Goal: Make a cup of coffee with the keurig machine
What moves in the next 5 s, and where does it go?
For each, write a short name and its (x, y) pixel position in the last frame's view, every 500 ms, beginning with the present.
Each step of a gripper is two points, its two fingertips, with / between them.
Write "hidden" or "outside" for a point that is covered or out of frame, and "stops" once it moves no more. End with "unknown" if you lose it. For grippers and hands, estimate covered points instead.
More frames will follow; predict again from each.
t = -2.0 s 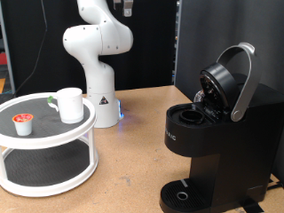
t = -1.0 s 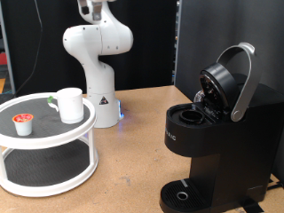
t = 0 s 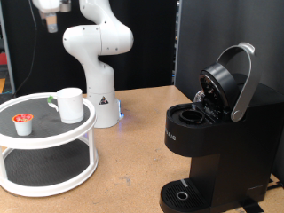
white coffee pod with red top: (23, 125) (23, 125) (23, 125) (23, 125) (23, 125) (23, 125) (23, 125) (23, 125) (23, 125) (23, 120) (23, 112)
gripper: (65, 28)/(58, 24) (33, 33)/(29, 27) (25, 40)/(22, 32) (17, 48)/(17, 39) (20, 67)/(17, 59) (19, 92)/(16, 80) (17, 108)/(14, 95) (21, 117)/(17, 104) (21, 124)/(18, 110) (20, 129)/(18, 115) (20, 125)/(18, 118)

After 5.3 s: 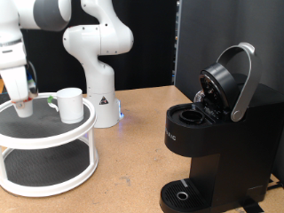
white coffee pod with red top: (24, 107) (41, 98) (59, 88) (79, 83) (103, 81) (128, 75) (156, 66) (174, 60) (179, 65) (180, 77) (183, 87)
gripper: (20, 119)/(18, 112) (18, 91)/(16, 88) (39, 87)/(39, 86) (63, 82)/(63, 81) (89, 79)/(89, 78) (109, 78)/(110, 77) (137, 68)/(137, 67) (167, 57)/(167, 57) (174, 59)/(173, 59) (176, 69)/(175, 68) (176, 83)/(175, 82)

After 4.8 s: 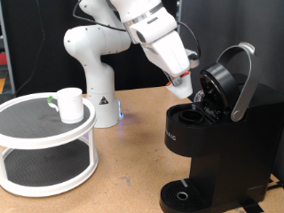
white coffee pod with red top: (180, 85) (186, 90) (191, 95) (190, 101) (188, 105) (189, 108) (191, 111) (193, 113) stops
gripper: (176, 77)/(174, 77) (180, 89)/(179, 88) (186, 90)/(184, 89) (188, 96)/(186, 95) (186, 101)/(185, 100) (184, 104)/(183, 103) (187, 108)/(186, 106) (189, 111)/(184, 106) (197, 112)/(184, 101) (203, 100)/(188, 90) (192, 107)/(177, 94)

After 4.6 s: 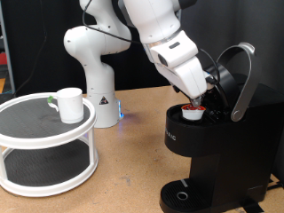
gripper: (201, 100)/(186, 89) (190, 108)/(176, 95) (188, 112)/(174, 99) (187, 113)/(173, 101) (187, 111)/(173, 101) (189, 108)/(176, 99) (197, 94)/(185, 86) (200, 93)/(186, 85) (191, 79)/(180, 73) (174, 57)/(164, 51) (188, 54)/(175, 48)

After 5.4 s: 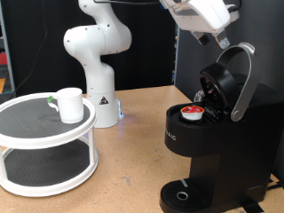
black Keurig lid with silver handle: (230, 83) (230, 83) (230, 83) (230, 83) (230, 83) (228, 83) (216, 85) (208, 93) (205, 101) (203, 108) (203, 108)
gripper: (213, 49)/(197, 45) (229, 47)/(212, 44) (237, 45)/(223, 43) (240, 41)/(238, 41) (250, 39)/(250, 39) (252, 45)/(252, 45) (236, 44)/(236, 44) (203, 54)/(203, 54) (184, 68)/(184, 68) (167, 94)/(167, 94) (155, 114)/(155, 114)

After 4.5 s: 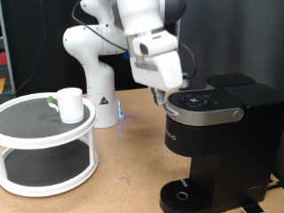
gripper: (167, 94)/(167, 94) (155, 114)/(155, 114) (158, 114)/(158, 114) (168, 89)/(168, 89) (175, 80)/(175, 80) (171, 76)/(171, 76) (164, 63)/(164, 63) (148, 53)/(148, 53) (124, 48)/(124, 48) (110, 43)/(111, 43) (82, 36)/(82, 36)

